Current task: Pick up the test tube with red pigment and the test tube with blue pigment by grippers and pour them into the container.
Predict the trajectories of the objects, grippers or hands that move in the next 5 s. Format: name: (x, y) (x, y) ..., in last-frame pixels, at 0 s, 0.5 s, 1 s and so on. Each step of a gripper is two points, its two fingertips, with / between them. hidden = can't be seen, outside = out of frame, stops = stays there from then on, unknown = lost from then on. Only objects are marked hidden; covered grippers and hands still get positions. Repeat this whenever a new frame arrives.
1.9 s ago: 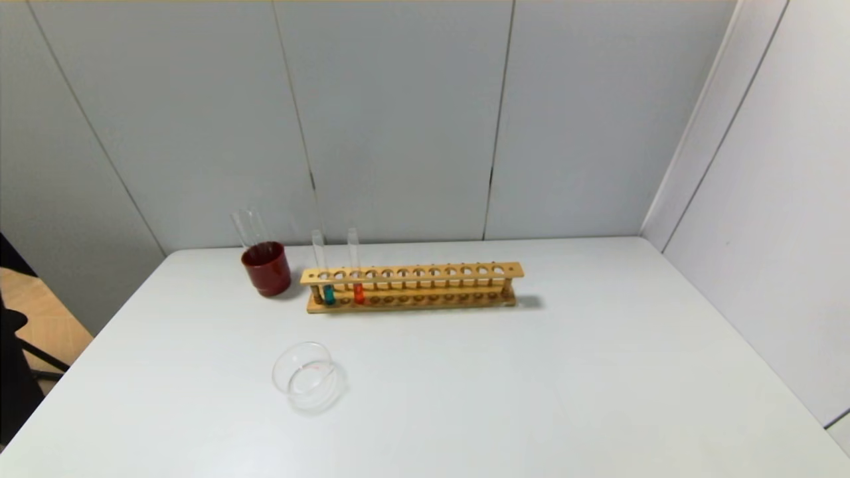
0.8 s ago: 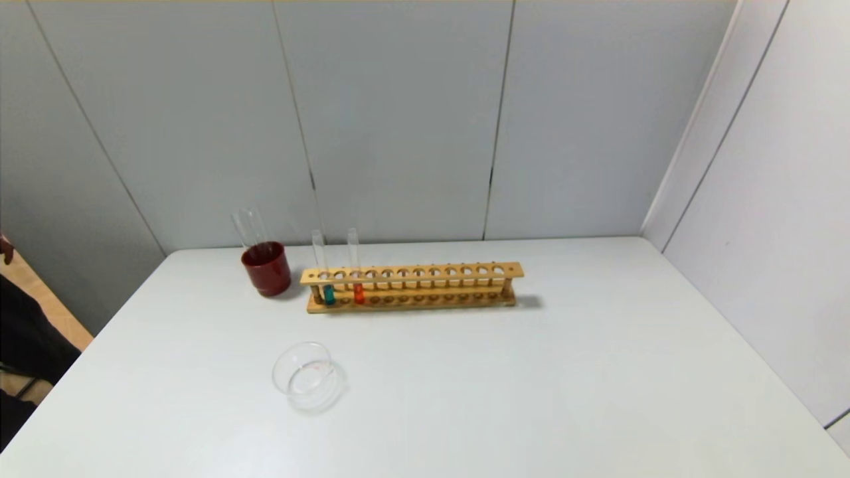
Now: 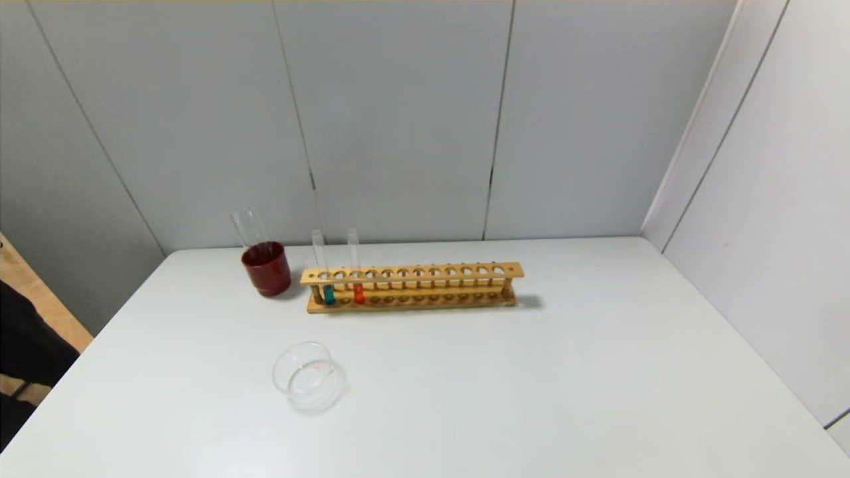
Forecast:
test tube with blue pigment: (323, 267) (323, 267) (323, 267) (323, 267) (323, 267) (323, 267) (323, 267) (315, 258) (292, 230) (269, 202) (223, 197)
robot's left gripper: outside (79, 181)/(166, 188) (209, 213)/(271, 220) (257, 242)/(309, 248) (278, 248)/(326, 255) (291, 249)/(337, 256) (306, 253)/(337, 258) (326, 259)/(333, 260) (320, 233)/(327, 234) (288, 181)/(297, 182) (218, 179)/(229, 181)

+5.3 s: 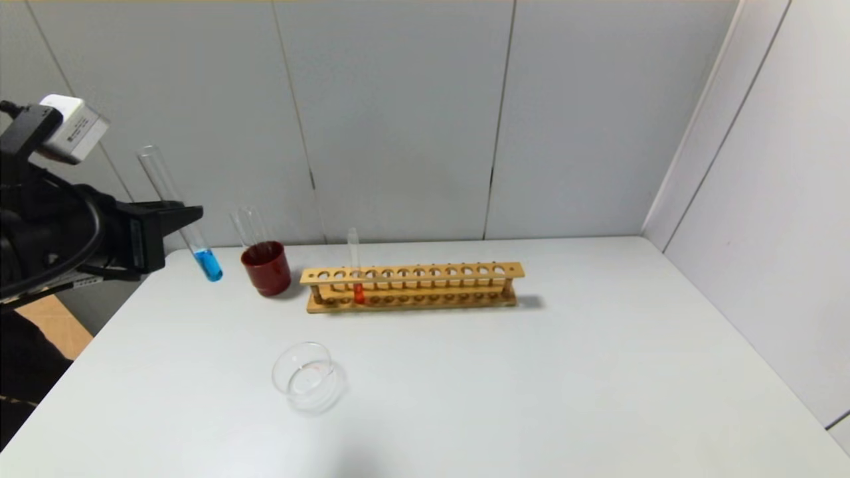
test tube with blue pigment: (181, 212) (161, 261) (170, 268) (185, 276) (200, 284) (209, 291) (208, 302) (204, 309) (223, 313) (247, 315) (259, 312)
robot's left gripper: (181, 203)/(192, 206) (162, 246)/(174, 249) (174, 256)/(185, 261) (187, 269)/(197, 276) (207, 269)/(215, 278) (217, 276)/(224, 286) (216, 290)/(222, 301) (208, 297)/(213, 308) (226, 297)/(229, 308) (257, 306)/(259, 317) (268, 299)/(268, 310)

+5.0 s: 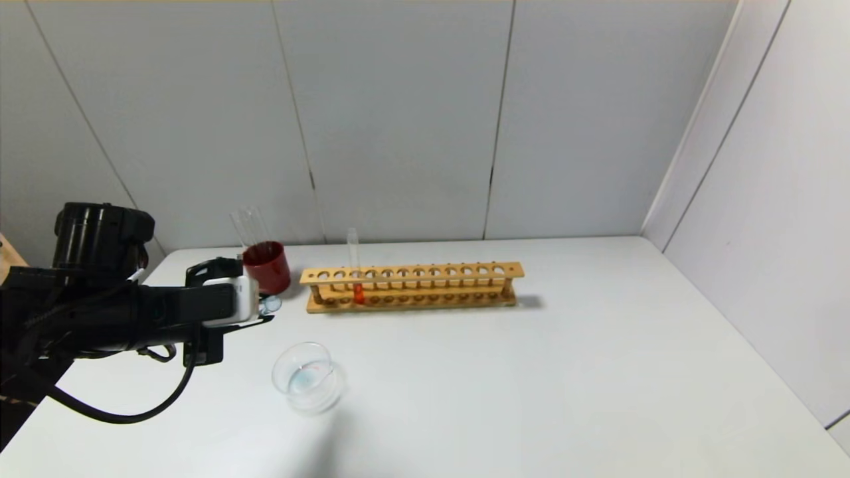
test tube with blue pigment: (259, 312) (256, 308) (254, 304) (250, 304) (252, 302) (255, 300) stops
robot's left gripper: (268, 299)/(268, 310) (262, 297)/(263, 309) (260, 293)/(260, 304) (258, 293)/(257, 305) (260, 289)/(259, 300) (265, 291)/(263, 301) (265, 288)/(263, 298) (260, 286)/(258, 296) stops

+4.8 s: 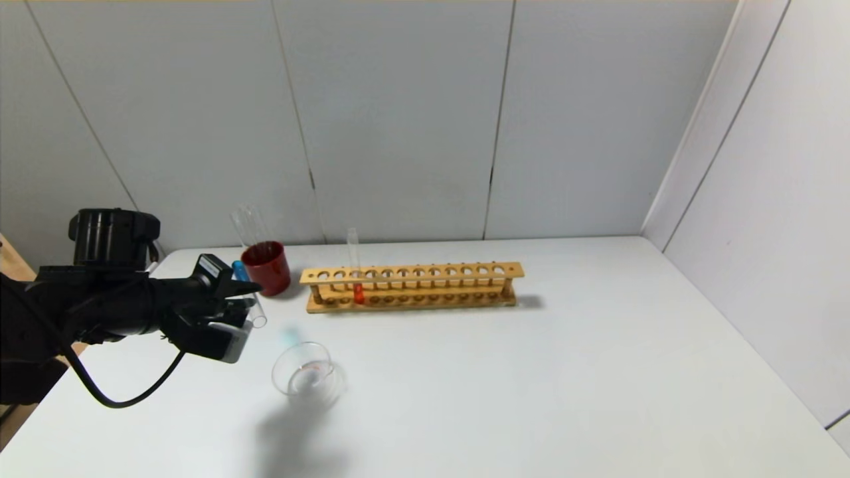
test tube with blue pigment: (248, 293) (260, 297) (262, 295) (262, 294) (264, 293) (266, 295) (268, 297) (272, 297) stops
robot's left gripper: (257, 287)/(253, 296) (268, 291)/(264, 300) (270, 289)/(266, 298) (270, 289)/(265, 296) (271, 290)/(266, 298) (273, 293)/(268, 300) (274, 294)/(269, 301) (280, 294)/(275, 301) stops

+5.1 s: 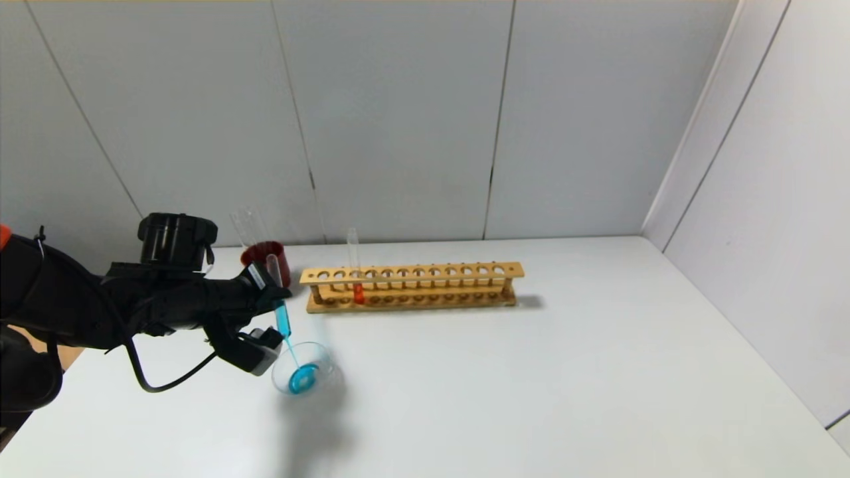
test tube with blue pigment: (279, 296) (279, 293) (279, 291) (279, 288) (279, 286) (279, 285) (279, 282) (279, 281) (280, 280) stops
robot's left gripper: (286, 293)/(281, 299) (287, 290)/(281, 297) (287, 287)/(281, 293) (287, 285)/(281, 292) (287, 283)/(280, 289) (287, 283)/(280, 288) (286, 280)/(280, 285) stops

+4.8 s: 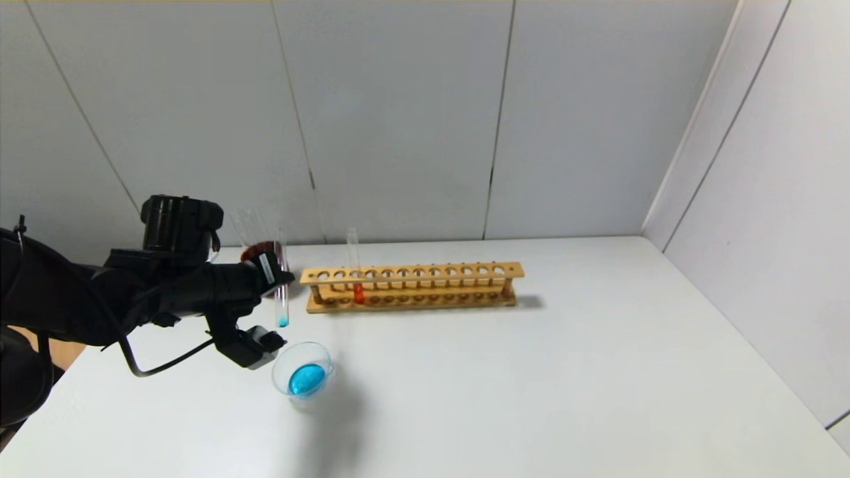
test tube with blue pigment: (280, 276) (283, 269) (284, 268) (284, 264) (284, 265) (279, 271) (276, 259) (272, 246) (269, 233) (267, 222) (266, 212)
robot's left gripper: (289, 275)/(282, 280) (291, 267)/(284, 271) (293, 265)/(286, 269) (293, 263)/(285, 267) (292, 263)/(285, 267) (287, 266)/(280, 272) (263, 254)/(261, 263) (263, 224)/(266, 234) (278, 226)/(282, 234) (284, 200)/(291, 205) (256, 194)/(264, 197)

